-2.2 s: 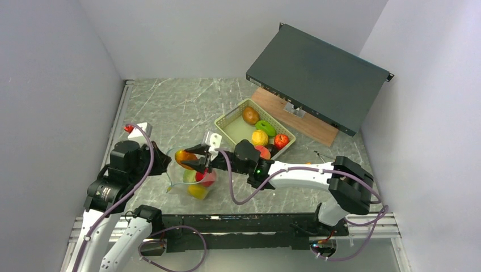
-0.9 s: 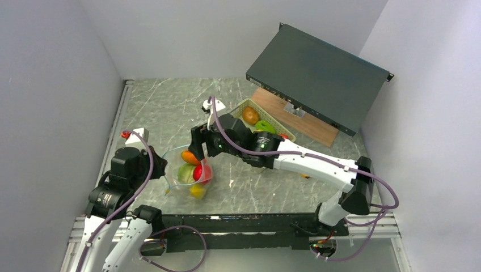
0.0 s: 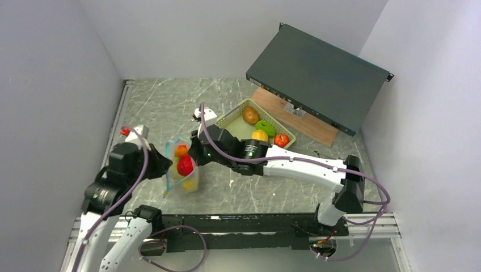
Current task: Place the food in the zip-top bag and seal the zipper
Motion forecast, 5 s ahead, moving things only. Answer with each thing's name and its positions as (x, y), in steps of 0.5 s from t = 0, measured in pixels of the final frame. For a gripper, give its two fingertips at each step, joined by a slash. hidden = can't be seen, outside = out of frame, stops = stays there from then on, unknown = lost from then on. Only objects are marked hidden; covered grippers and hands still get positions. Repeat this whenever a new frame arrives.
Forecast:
clear zip-top bag with blue zipper: (182, 167) (185, 163) (190, 171) (190, 175) (189, 171) (186, 168) stops
orange mango: (182, 152) (186, 150) hidden (194, 163) (193, 155) stops
red apple: (186, 165) (188, 166) (193, 173) (185, 178) (189, 178) (186, 178) (182, 178) stops
round pale green fruit: (179, 168) (181, 167) hidden (201, 179) (192, 174) stops
small yellow pepper: (189, 184) (194, 183) (199, 185) (198, 195) (193, 195) stops
robot's right gripper: (189, 151)/(189, 151) (185, 144)/(185, 144) (185, 162)/(185, 162) (191, 156)/(191, 156) (193, 152)/(193, 152) (183, 149)/(191, 144) (193, 134)/(211, 123) (239, 119)/(256, 114) (247, 137)/(263, 130) (253, 137)/(266, 133) (246, 129)/(257, 126)

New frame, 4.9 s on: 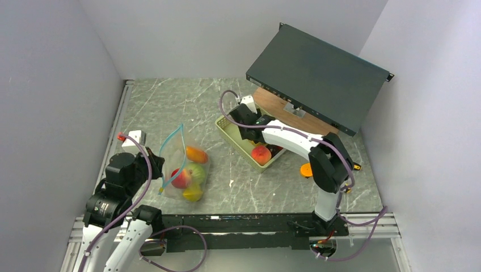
round yellow fruit: (256, 137) (224, 120) (177, 145) (173, 147) (185, 153) (192, 160) stops
robot's right gripper: (248, 132)/(259, 129) (222, 119)/(234, 114) (175, 148)/(181, 135) (168, 153)/(174, 139) (173, 154)/(184, 135) (176, 151)/(189, 131) (193, 127)/(214, 108) (250, 111)/(272, 105) (251, 130)/(265, 120) (257, 129)/(271, 120) (259, 132)/(270, 125)

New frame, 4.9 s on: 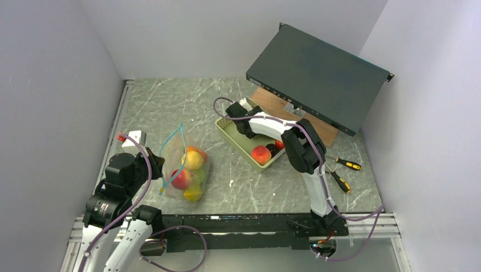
bright green star fruit: hidden hidden hidden hidden (222, 111) (183, 133) (164, 152) (170, 155) (178, 163) stops
robot's right gripper: (259, 132)/(270, 125) (261, 130)/(269, 125) (254, 129)/(262, 125) (246, 118)/(254, 115) (223, 110)/(231, 106) (183, 136)/(187, 127) (165, 156)/(170, 147) (166, 159)/(175, 144) (173, 156)/(185, 140) (181, 150)/(196, 140) (184, 149)/(184, 149)

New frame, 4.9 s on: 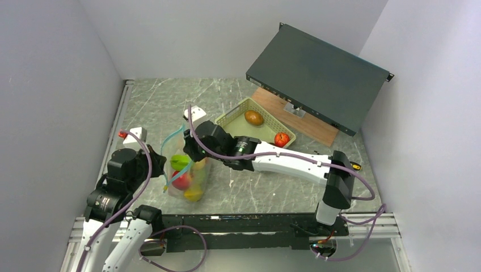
round yellow fruit: (196, 161) (182, 157) (189, 160) stops
robot's right gripper: (184, 149)/(185, 149) (181, 145)/(181, 145) (181, 147)/(181, 147) (181, 151)/(183, 149) (179, 141)/(194, 129) (243, 114)/(261, 112) (248, 138)/(265, 135) (260, 135)/(277, 131) (275, 135)/(288, 132) (276, 138)/(287, 135) (273, 137)/(283, 134)

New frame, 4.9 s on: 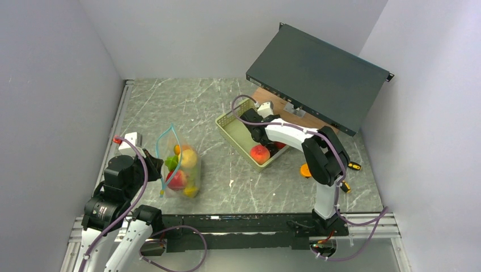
red tomato: (280, 142) (280, 142) hidden (280, 143) (280, 143) hidden (194, 132) (172, 143) (167, 147) hidden (175, 148)
orange-red peach: (259, 154) (259, 154) (259, 154) (259, 155) (257, 155) (254, 154) (249, 145) hidden hidden hidden hidden
robot's right gripper: (274, 137)/(284, 135) (266, 125)/(268, 124) (272, 135)/(283, 133) (273, 140)/(288, 139) (271, 139)/(284, 138) (246, 127)/(260, 124) (184, 136)/(193, 127) (162, 148)/(172, 136) (163, 152)/(175, 137) (165, 149)/(179, 133) (196, 127)/(216, 111)

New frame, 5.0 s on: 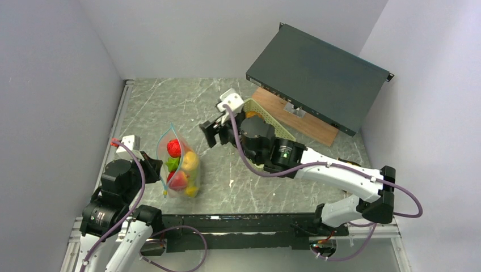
dark purple fruit: hidden (269, 151) (269, 151) (269, 151) (244, 129) (182, 141) (168, 156) (180, 171) (178, 173) (178, 175) (177, 177)
robot's right gripper: (201, 124)/(220, 109) (254, 131)/(273, 127) (263, 151)/(279, 144) (263, 150)/(274, 145) (240, 126)/(252, 122) (180, 144)/(187, 134) (163, 156)/(171, 144) (164, 161)/(177, 143) (182, 177)/(194, 158) (176, 215)/(185, 190) (163, 210)/(178, 186)

